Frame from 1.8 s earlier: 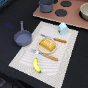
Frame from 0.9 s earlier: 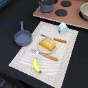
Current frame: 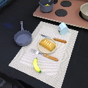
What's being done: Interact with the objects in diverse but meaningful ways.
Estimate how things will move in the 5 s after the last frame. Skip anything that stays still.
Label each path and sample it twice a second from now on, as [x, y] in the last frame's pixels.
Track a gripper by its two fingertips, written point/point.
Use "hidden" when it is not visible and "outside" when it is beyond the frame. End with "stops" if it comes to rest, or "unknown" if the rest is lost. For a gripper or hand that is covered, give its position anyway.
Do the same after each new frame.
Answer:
gripper: outside outside outside outside outside outside outside [52, 2]/outside [53, 4]/outside [53, 7]/[50, 0] [52, 11]/[50, 4]

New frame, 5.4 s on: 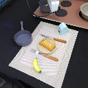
yellow cheese wedge: [47, 6] [48, 7] [48, 8] [49, 8] [50, 6] hidden [61, 5] [64, 9] [63, 11] stops
deep gray pot: [46, 6] [47, 6] [48, 7] [48, 6] [51, 3] [55, 2] [60, 5] [63, 9] [63, 10] stops
gripper: [52, 13]/[49, 6] [52, 13]/[49, 6] [51, 11]/[50, 9] [51, 10]/[50, 10] [55, 2]/[55, 2] [59, 0]/[59, 0] [65, 6]/[65, 6] [67, 10]/[67, 10] [66, 12]/[66, 12] [66, 12]/[66, 12] [69, 13]/[64, 9]

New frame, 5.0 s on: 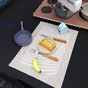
gripper: [69, 13]/[64, 9] [72, 6]/[64, 1] [75, 1]/outside outside [80, 1]/outside [76, 13]/[67, 7] [71, 20]/[65, 12] [68, 24]/[63, 16] [66, 28]/[62, 20] [65, 31]/[61, 23] [64, 32]/[61, 25]

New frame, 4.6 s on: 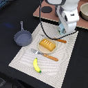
light blue milk carton: [63, 29] [63, 28] [63, 27] [61, 25] [56, 24] [50, 23] [45, 23] [42, 23] [39, 25] stops
gripper: [65, 31]/[61, 23] [64, 32]/[61, 25] [65, 30]/[63, 25] [63, 28]/[60, 22] [56, 24]/[53, 19] [50, 21]/[48, 16] [47, 23]/[44, 18] [41, 27]/[39, 22] [40, 28]/[38, 23] [45, 21]/[41, 14] [49, 9]/[43, 4]

